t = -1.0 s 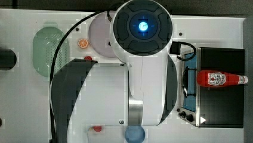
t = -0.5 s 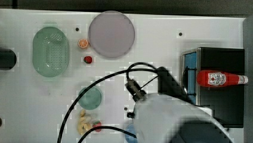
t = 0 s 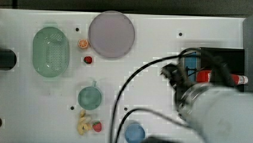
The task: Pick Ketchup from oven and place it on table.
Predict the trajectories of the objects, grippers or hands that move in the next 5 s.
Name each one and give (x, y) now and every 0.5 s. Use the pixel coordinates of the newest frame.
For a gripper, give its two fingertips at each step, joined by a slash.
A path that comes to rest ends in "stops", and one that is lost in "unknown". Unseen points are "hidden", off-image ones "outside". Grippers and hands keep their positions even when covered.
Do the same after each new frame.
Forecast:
red ketchup bottle: (221, 79) (221, 79) hidden hidden hidden hidden (229, 71) (160, 54) (123, 46) (130, 64) (139, 75)
gripper: (184, 102)/(170, 74) (211, 93)/(206, 69) (229, 96)/(228, 74) (223, 92)/(224, 72) (212, 88)/(212, 72) (216, 84)/(217, 69) (226, 82)/(225, 65) (191, 59)/(183, 39) (116, 67)/(102, 54) (123, 82)/(113, 72) (135, 85)/(128, 75)

